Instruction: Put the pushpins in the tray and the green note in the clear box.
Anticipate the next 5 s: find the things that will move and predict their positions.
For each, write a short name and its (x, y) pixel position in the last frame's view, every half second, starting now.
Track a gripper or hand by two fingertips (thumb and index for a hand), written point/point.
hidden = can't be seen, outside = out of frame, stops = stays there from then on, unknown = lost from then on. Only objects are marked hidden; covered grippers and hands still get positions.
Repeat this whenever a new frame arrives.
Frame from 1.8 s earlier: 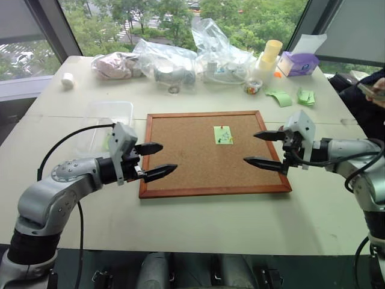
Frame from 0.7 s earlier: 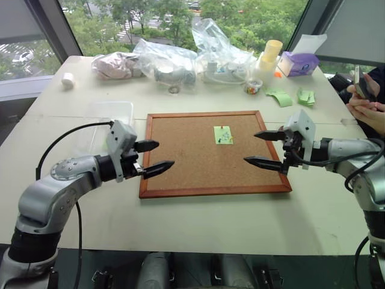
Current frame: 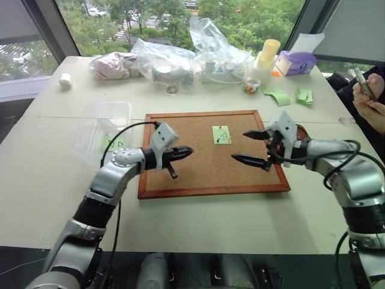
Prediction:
red pushpin: (220, 127) (219, 127) (218, 127) (217, 128) (235, 99) (255, 112) (275, 125) (291, 135) stops
yellow pushpin: (229, 138) hidden hidden (226, 138) (227, 139) (227, 139) (227, 139) (227, 139) (227, 140) (225, 140) (238, 125)
left gripper: (192, 149)/(192, 151) (188, 156)/(189, 158) (187, 156)/(188, 158) (186, 156)/(186, 158) stops
right gripper: (242, 134)/(231, 155) (235, 120)/(218, 132) (222, 120)/(210, 131) (217, 126)/(215, 128) (235, 96)/(233, 98) (253, 101)/(246, 104) (270, 107)/(258, 111) (272, 117)/(257, 123) (232, 136)/(220, 145) (228, 136)/(220, 142) (238, 123)/(235, 124)
hand on the left: (369, 101)/(354, 93) (375, 99)/(356, 98) (376, 97)/(353, 96) (377, 98)/(360, 96) (378, 100)/(362, 99) (378, 100)/(362, 99) (378, 100)/(362, 99) (378, 100)/(362, 99) (378, 100)/(362, 99) (379, 99)/(360, 99) (380, 98)/(358, 99)
hand on the right: (369, 79)/(355, 87) (374, 75)/(357, 84) (379, 82)/(356, 82) (375, 73)/(357, 84) (373, 76)/(357, 85) stops

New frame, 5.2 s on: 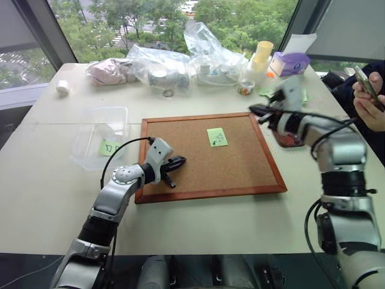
yellow pushpin: (251, 109) (297, 127) hidden hidden (297, 137) (297, 137) (297, 137) hidden hidden hidden hidden
dark green pushpin: (214, 143) (215, 144) (215, 144) (215, 144) (215, 144) (216, 143) (216, 144) (216, 139) (217, 131) (212, 137) (208, 143)
green note with star drawing: (217, 137) (219, 137) (219, 137) (219, 137) (219, 137) (219, 137) (219, 137) (219, 133) (218, 126) (214, 131) (210, 136)
left gripper: (185, 158)/(185, 160) (186, 159)/(187, 161) (186, 159)/(187, 161) (187, 159)/(187, 161) (187, 159)/(188, 161) (188, 159)/(188, 161) (187, 159)/(187, 161) (187, 159)/(188, 161) (189, 160)/(189, 161) (197, 143)/(196, 147) (206, 127)/(203, 132)
right gripper: (251, 107)/(248, 108) (298, 122)/(296, 123) (290, 129)/(288, 131) (296, 123)/(283, 125) (299, 117)/(283, 119) (233, 132)/(222, 140) (217, 139)/(207, 146) (214, 138)/(211, 141) (215, 131)/(213, 134) (210, 136)/(209, 139) (206, 142)/(204, 145)
hand on the left: (379, 98)/(359, 99) (382, 104)/(363, 99) (383, 104)/(365, 100) (382, 103)/(365, 100) (381, 101)/(365, 100) (382, 102)/(369, 99) (382, 100)/(367, 99) (382, 100)/(367, 100) (383, 102)/(368, 101) (380, 103)/(366, 102) (377, 103)/(364, 103)

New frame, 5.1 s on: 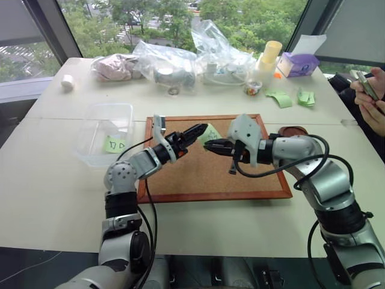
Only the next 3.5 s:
dark green pushpin: (207, 144) (206, 144) (221, 127) (266, 122) (286, 131) (288, 134) (289, 134) hidden
green note with star drawing: (209, 137) (206, 139) (197, 145) (193, 145) (194, 149) (194, 143) (154, 113) (99, 115)
left gripper: (208, 124)/(205, 129) (210, 135)/(209, 137) (200, 140)/(199, 142) (196, 141)/(196, 142) (198, 144)/(197, 146) (197, 138)/(197, 140) (156, 109)/(156, 110) (103, 111)/(106, 113)
right gripper: (205, 143)/(203, 146) (205, 143)/(203, 146) (220, 126)/(219, 128) (266, 120)/(264, 122) (288, 128)/(282, 129) (298, 121)/(280, 121) (257, 123)/(240, 133) (220, 130)/(209, 149)
hand on the right: (372, 70)/(353, 85) (368, 79)/(353, 85) (372, 80)/(354, 84) (371, 78)/(354, 84) (369, 78)/(354, 83) stops

